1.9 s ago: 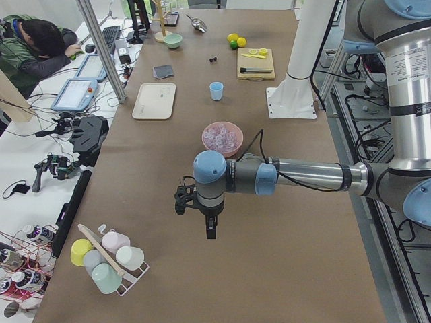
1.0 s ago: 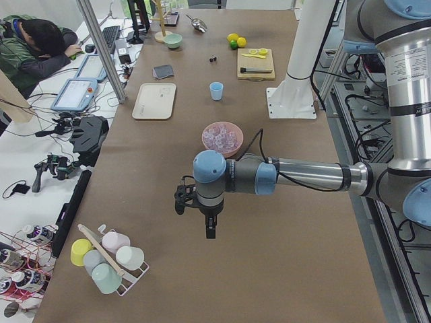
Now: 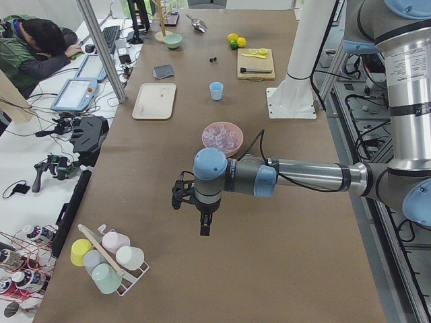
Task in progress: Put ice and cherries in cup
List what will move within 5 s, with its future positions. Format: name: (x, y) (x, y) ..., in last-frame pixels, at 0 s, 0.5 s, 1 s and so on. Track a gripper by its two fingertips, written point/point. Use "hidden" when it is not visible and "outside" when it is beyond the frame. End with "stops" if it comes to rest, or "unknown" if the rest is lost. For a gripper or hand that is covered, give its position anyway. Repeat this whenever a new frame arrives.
robot's left gripper: (205, 232)/(208, 208) (184, 217)/(192, 195) (171, 186)/(182, 167) (186, 159)/(193, 141) (202, 137)/(206, 122) (209, 128)/(213, 116) (209, 132)/(217, 121) (206, 135)/(215, 123) stops

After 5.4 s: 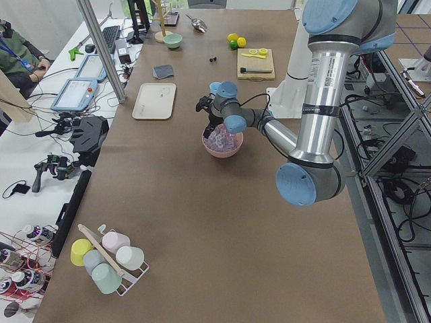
clear ice cube: (213, 141) (213, 141) (213, 141) (213, 141) (214, 141) (214, 140) (215, 140) (215, 138) (216, 135) (217, 129) (217, 119)
robot's left gripper: (207, 138)/(216, 126) (210, 144)/(219, 132) (211, 144)/(220, 132) (211, 144)/(219, 133) (211, 143)/(219, 133) (212, 142)/(217, 135) (213, 141)/(217, 135) (214, 139)/(216, 136) (215, 135)/(217, 132) (215, 131)/(218, 128) (214, 118)/(216, 114)

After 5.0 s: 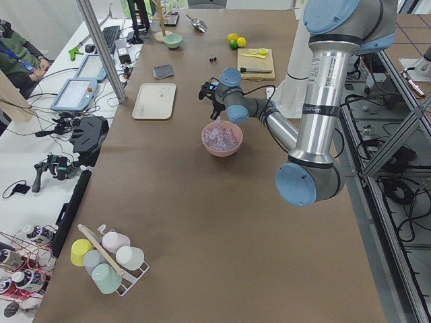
clear ice cube: (218, 120) (216, 96) (216, 87) (217, 86) (218, 85) hidden hidden hidden hidden hidden hidden
robot's left gripper: (214, 119)/(216, 115) (210, 92)/(211, 88) (213, 81)/(213, 77) (214, 79)/(215, 75) (217, 83)/(218, 73) (219, 88)/(221, 74) (219, 104)/(223, 90) (214, 120)/(220, 108) (213, 128)/(220, 119) (213, 130)/(220, 123) (213, 132)/(219, 126)

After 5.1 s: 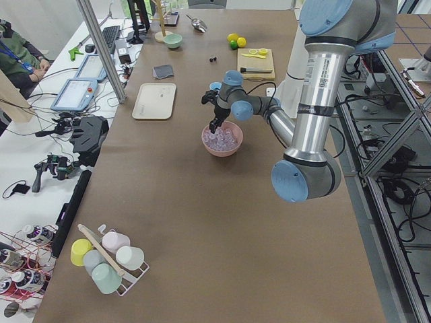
clear ice cube: (214, 134) (214, 134) (214, 133) (215, 129) (216, 123) (217, 108) (218, 96) (218, 85) hidden hidden hidden
robot's left gripper: (213, 133)/(219, 127) (211, 135)/(218, 129) (212, 134)/(217, 130) (213, 133)/(216, 131) (213, 123)/(216, 120) (211, 103)/(212, 99) (212, 91)/(213, 87) (218, 84)/(218, 80) (219, 83)/(219, 79) (219, 86)/(219, 74) (222, 93)/(223, 79)

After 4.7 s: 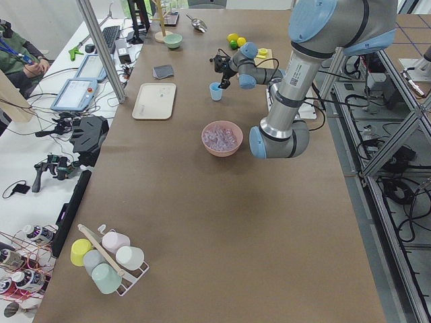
robot's left gripper: (220, 88)/(220, 74) (223, 99)/(226, 85) (218, 119)/(221, 105) (211, 132)/(212, 118) (209, 140)/(210, 127) (209, 140)/(212, 129) (208, 140)/(212, 131) (208, 142)/(212, 133) stops

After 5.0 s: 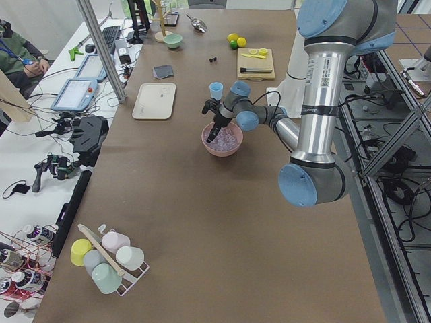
robot's left gripper: (208, 142)/(211, 136) (210, 142)/(213, 136) (211, 143)/(214, 136) (211, 143)/(214, 138) (212, 140)/(213, 139) (212, 136)/(212, 136) (206, 142)/(208, 135) (205, 146)/(215, 137) (211, 144)/(224, 139) (217, 145)/(228, 141) (222, 148)/(232, 145)

